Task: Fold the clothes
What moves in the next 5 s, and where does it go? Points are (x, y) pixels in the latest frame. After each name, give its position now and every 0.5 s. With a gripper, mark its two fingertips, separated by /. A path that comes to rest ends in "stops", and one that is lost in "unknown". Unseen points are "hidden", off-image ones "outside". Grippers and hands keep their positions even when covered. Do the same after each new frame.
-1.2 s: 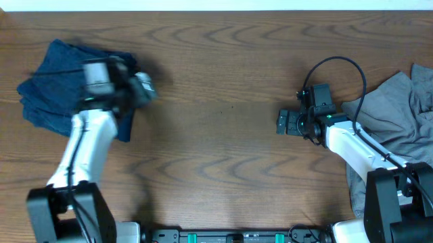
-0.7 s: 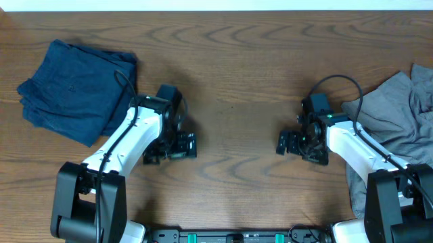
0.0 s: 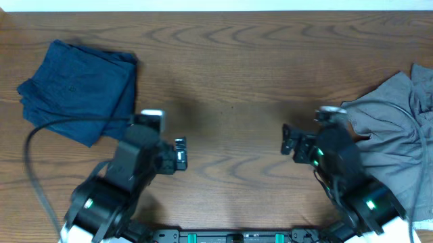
robot's left gripper: (147, 136)/(184, 140) (137, 135)/(176, 137) (136, 135)/(175, 136) (136, 135)/(175, 136) (136, 135)/(175, 136) (136, 135)/(175, 136) (136, 135)/(175, 136) (136, 135)/(175, 136) (135, 138)/(174, 139) (123, 143)/(158, 139) (119, 135)/(155, 133)
robot's right gripper: (285, 125)/(320, 129) (297, 126)/(333, 132) (299, 128)/(335, 134) (315, 135)/(349, 139) (320, 136)/(359, 135) (314, 139)/(351, 138) stops

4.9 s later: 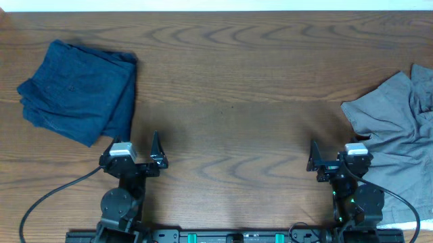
robot's left gripper: (119, 135)/(155, 133) (124, 136)/(160, 138) (112, 138)/(149, 135) (106, 139)/(142, 135) stops

